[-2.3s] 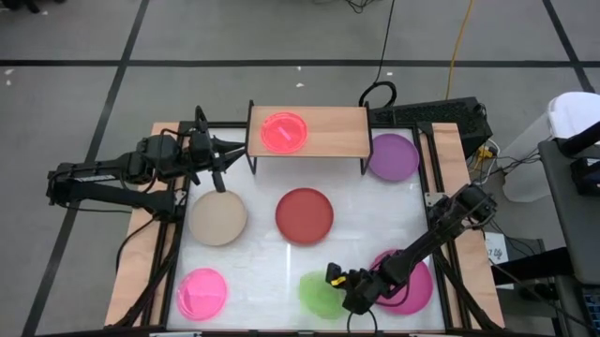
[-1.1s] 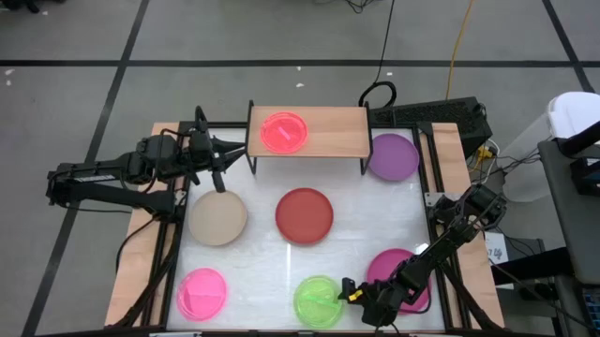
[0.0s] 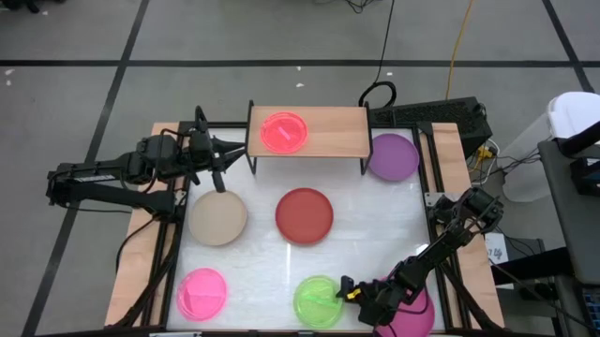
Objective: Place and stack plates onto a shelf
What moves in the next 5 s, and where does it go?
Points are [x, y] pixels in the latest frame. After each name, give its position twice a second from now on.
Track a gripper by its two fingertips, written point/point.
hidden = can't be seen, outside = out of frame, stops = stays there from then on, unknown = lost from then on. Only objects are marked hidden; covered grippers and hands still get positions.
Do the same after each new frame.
translucent green plate: [319, 301] [319, 301] [317, 301] [316, 301] [315, 301] [314, 301] [306, 268] [293, 201] [290, 133] [285, 123] [283, 125]
robot's right gripper: [342, 301]/[335, 297] [342, 297]/[335, 293] [339, 293]/[332, 287] [345, 307]/[336, 300] [343, 308]/[335, 304] [337, 302]/[336, 301] [328, 282]/[328, 282] [312, 216]/[312, 216] [300, 144]/[300, 144] [288, 138]/[288, 138] [290, 150]/[290, 150]

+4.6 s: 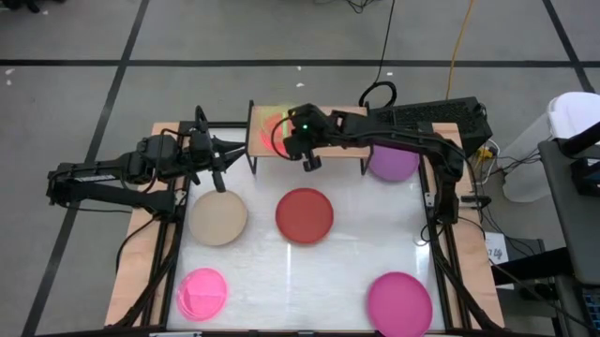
robot's left gripper: [245, 143]/[247, 149] [245, 144]/[247, 149] [245, 143]/[247, 149] [245, 143]/[247, 149] [245, 143]/[247, 149] [245, 143]/[247, 149] [245, 143]/[247, 148] [245, 141]/[247, 146] [247, 148]/[250, 153] [216, 187]/[219, 191] [217, 256]/[217, 261]
robot's right gripper: [289, 141]/[289, 141] [291, 150]/[291, 150] [286, 142]/[285, 139] [296, 137]/[296, 125] [328, 205]/[325, 193] [361, 224]/[358, 214] [364, 240]/[362, 231] [336, 225]/[335, 215] stops

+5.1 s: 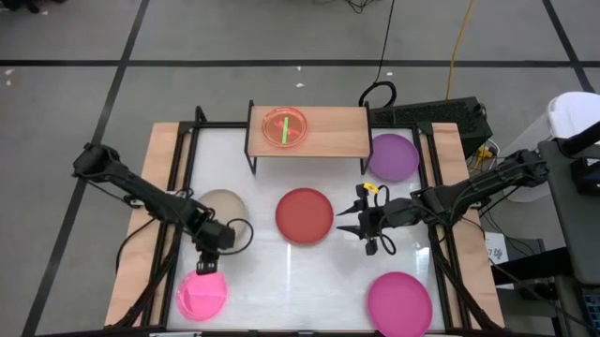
translucent pink plate: [202, 294] [201, 295] [202, 298] [207, 301] [220, 294] [249, 259] [286, 193] [296, 129] [290, 117] [289, 117] [286, 120]
robot's left gripper: [217, 259]/[216, 264] [215, 269]/[214, 274] [217, 275]/[216, 280] [216, 278]/[215, 278] [224, 269]/[224, 269] [253, 232]/[253, 232] [279, 171]/[279, 172] [271, 110]/[271, 110] [266, 105]/[266, 105] [267, 107]/[267, 107] [264, 109]/[267, 111]

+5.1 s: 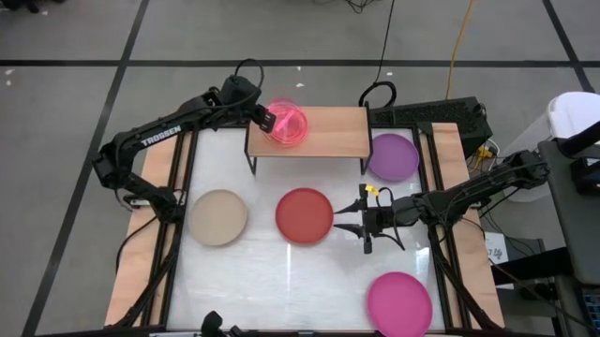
purple plate: [393, 157] [393, 157] [393, 157] [393, 157] [393, 157] [393, 157] [393, 157] [393, 157] [394, 158] [398, 150] [384, 127]
robot's left gripper: [264, 109]/[267, 111] [264, 107]/[267, 109] [258, 95]/[263, 99] [221, 112]/[225, 118] [234, 136]/[237, 142] [241, 145]/[245, 150] stops
robot's right gripper: [333, 223]/[332, 213] [333, 223]/[332, 213] [334, 224]/[333, 214] [336, 221]/[336, 211] [338, 222]/[337, 212] [378, 204]/[381, 196] [384, 181]/[389, 175] [380, 180]/[385, 174] [384, 181]/[386, 179] [383, 177]/[383, 177] [381, 148]/[381, 148]

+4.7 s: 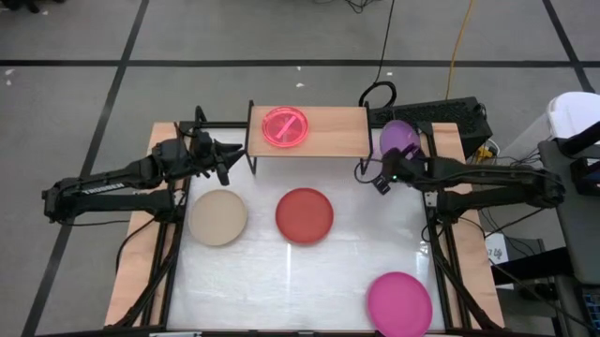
purple plate: [400, 144] [373, 116] [363, 120] [353, 123] [344, 126] [339, 125] [334, 124] stops
robot's right gripper: [386, 164]/[386, 164] [363, 140]/[363, 140] [335, 151]/[335, 151] [335, 148]/[336, 147] [329, 151]/[331, 145] [333, 149]/[333, 148] [324, 150]/[324, 150] [318, 150]/[318, 149] [325, 149]/[325, 149] [321, 151]/[321, 151] [321, 154]/[322, 148]

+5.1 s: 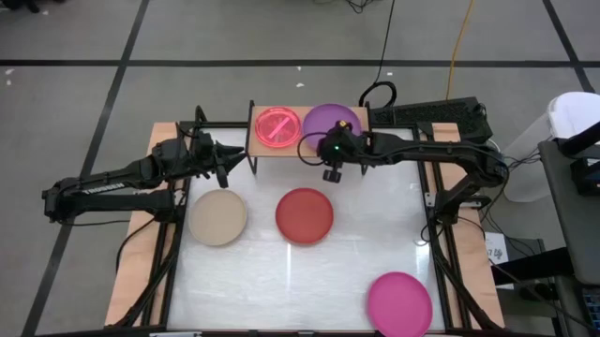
brick red plate: [304, 216] [304, 216] [304, 216] [304, 216] [304, 216] [304, 209] [304, 200] [310, 175] [322, 124] [331, 123] [332, 124]
robot's left gripper: [244, 148]/[247, 154] [254, 170]/[255, 176] [280, 210]/[281, 218] [301, 241]/[299, 249] [302, 239]/[300, 246] [301, 237]/[300, 244] [300, 238]/[300, 239] [303, 195]/[303, 196] [317, 145]/[317, 146] [325, 147]/[325, 149] [327, 145]/[327, 148]
robot's right gripper: [321, 154]/[322, 148] [326, 165]/[327, 157] [323, 192]/[324, 185] [329, 199]/[330, 192] [330, 199]/[331, 192] [330, 199]/[330, 192] [330, 198]/[331, 191] [366, 214]/[365, 205] [378, 212]/[377, 203] stops

